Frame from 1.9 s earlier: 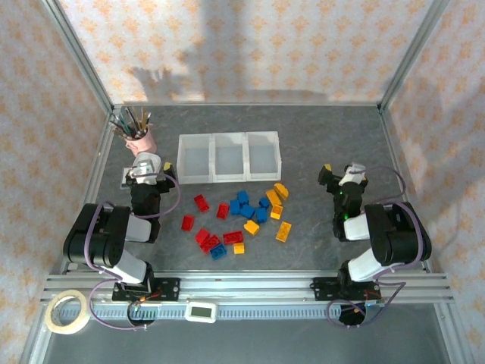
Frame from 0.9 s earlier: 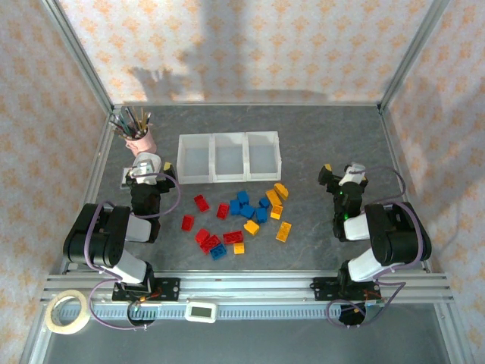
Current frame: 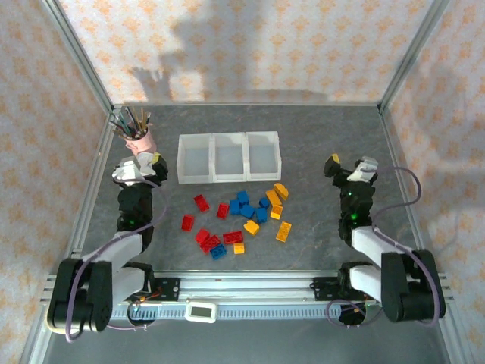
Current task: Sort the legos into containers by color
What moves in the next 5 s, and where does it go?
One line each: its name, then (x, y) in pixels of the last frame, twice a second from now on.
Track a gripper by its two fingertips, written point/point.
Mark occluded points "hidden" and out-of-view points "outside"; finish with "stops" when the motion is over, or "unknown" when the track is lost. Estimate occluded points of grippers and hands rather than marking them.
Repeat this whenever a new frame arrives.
robot's left gripper: (129, 160)/(156, 153) (130, 170)/(151, 157) (163, 172)/(184, 164) (207, 188)/(229, 186) (242, 207)/(264, 212) (245, 217)/(264, 224) (248, 222)/(262, 228) (251, 222)/(260, 226) (236, 189)/(246, 191) (182, 157)/(192, 154) (187, 149)/(196, 146)
robot's right gripper: (340, 156)/(366, 165) (344, 156)/(364, 172) (319, 163)/(340, 175) (286, 183)/(310, 189) (281, 199)/(305, 205) (286, 201)/(310, 208) (287, 203)/(311, 210) (287, 203)/(311, 210) (280, 188)/(304, 194) (252, 179)/(275, 181) (247, 178)/(271, 180)

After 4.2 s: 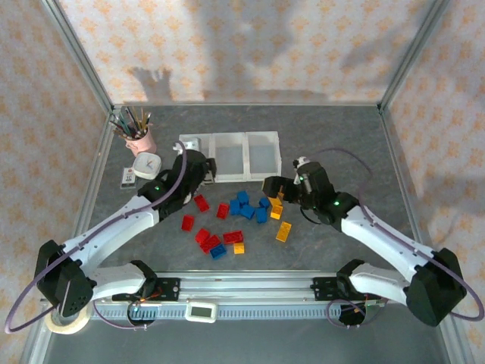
robot's left gripper: (201, 163)/(212, 162) (183, 155)/(192, 152) (188, 146)/(198, 143) (185, 143)/(201, 139) (189, 155)/(205, 151) (215, 210)/(231, 208) (229, 248)/(247, 248) (234, 248)/(252, 248) (237, 248)/(250, 249) (241, 246)/(248, 247) (232, 218)/(240, 217)
robot's right gripper: (269, 182)/(292, 186) (248, 180)/(271, 182) (246, 176)/(270, 178) (248, 176)/(272, 176) (256, 187)/(281, 188) (268, 210)/(291, 212) (271, 215)/(294, 218) (272, 214)/(295, 217) (273, 214)/(296, 217) (273, 215)/(296, 218) (267, 205)/(290, 207)

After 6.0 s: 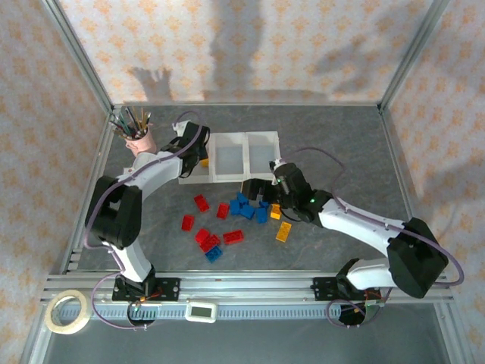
robot's left gripper: (189, 149)/(195, 147) (185, 146)/(200, 143) (204, 151)/(221, 149) (243, 193)/(261, 193) (269, 205)/(288, 206) (272, 211)/(290, 213) (276, 210)/(287, 212) (277, 208)/(285, 209) (247, 178)/(255, 178) (190, 166)/(197, 164) (188, 160)/(195, 158)
robot's right gripper: (247, 184)/(270, 187) (247, 179)/(270, 182) (265, 180)/(288, 185) (288, 195)/(312, 203) (301, 202)/(324, 214) (307, 199)/(329, 213) (306, 198)/(328, 212) (304, 196)/(326, 210) (286, 184)/(308, 193) (261, 186)/(282, 191) (258, 183)/(279, 189)

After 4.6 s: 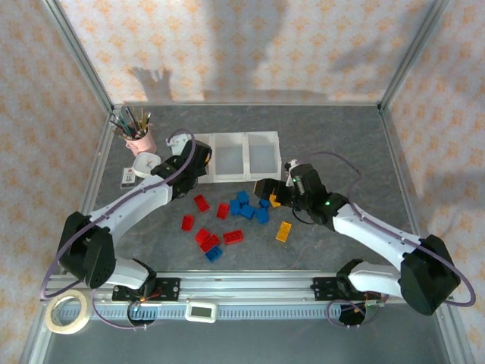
robot's left gripper: (185, 162)/(192, 160) (186, 160)/(196, 158) (189, 154)/(202, 151) (228, 162)/(242, 161) (265, 178)/(281, 176) (283, 184)/(301, 182) (279, 188)/(296, 186) (276, 189)/(293, 187) (280, 189)/(294, 188) (285, 188)/(292, 188) (286, 189)/(291, 189)
robot's right gripper: (259, 185)/(281, 191) (258, 182)/(279, 188) (264, 179)/(286, 186) (287, 177)/(309, 188) (305, 178)/(326, 192) (319, 176)/(338, 193) stops

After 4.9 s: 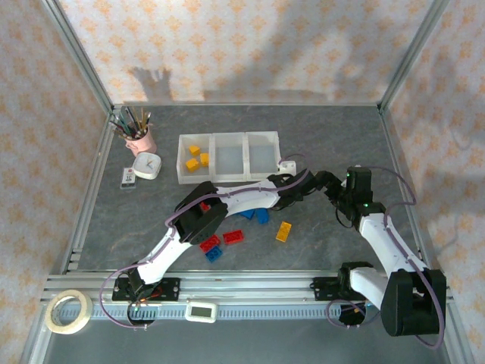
robot's left gripper: (286, 188)/(292, 188) (283, 184)/(288, 184) (246, 159)/(251, 157) (194, 148)/(199, 147) (189, 153)/(201, 150) (209, 154)/(224, 151) (257, 203)/(273, 204) (272, 229)/(290, 233) (278, 231)/(295, 235) (280, 230)/(288, 233) (280, 224)/(287, 226)
robot's right gripper: (320, 179)/(338, 195) (319, 177)/(338, 193) (295, 183)/(315, 194) (271, 185)/(291, 193) (273, 181)/(294, 188) (284, 180)/(306, 188) (302, 191)/(325, 204) (311, 200)/(332, 216) (311, 203)/(333, 219) (311, 203)/(333, 219) (309, 200)/(330, 216)

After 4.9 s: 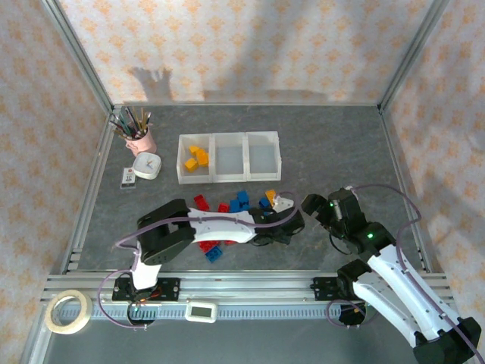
robot's left gripper: (281, 228)/(288, 230) (260, 201)/(268, 202) (210, 159)/(218, 157) (188, 150)/(195, 148) (185, 143)/(199, 140) (212, 149)/(227, 146) (252, 187)/(268, 184) (276, 207)/(292, 203) (284, 210)/(301, 207) (270, 210)/(290, 206) (271, 203)/(290, 200)
robot's right gripper: (310, 201)/(331, 217) (297, 190)/(319, 202) (270, 185)/(291, 192) (259, 181)/(280, 187) (260, 177)/(282, 182) (275, 177)/(298, 184) (296, 188)/(318, 200) (305, 197)/(327, 211) (313, 194)/(333, 211) stops

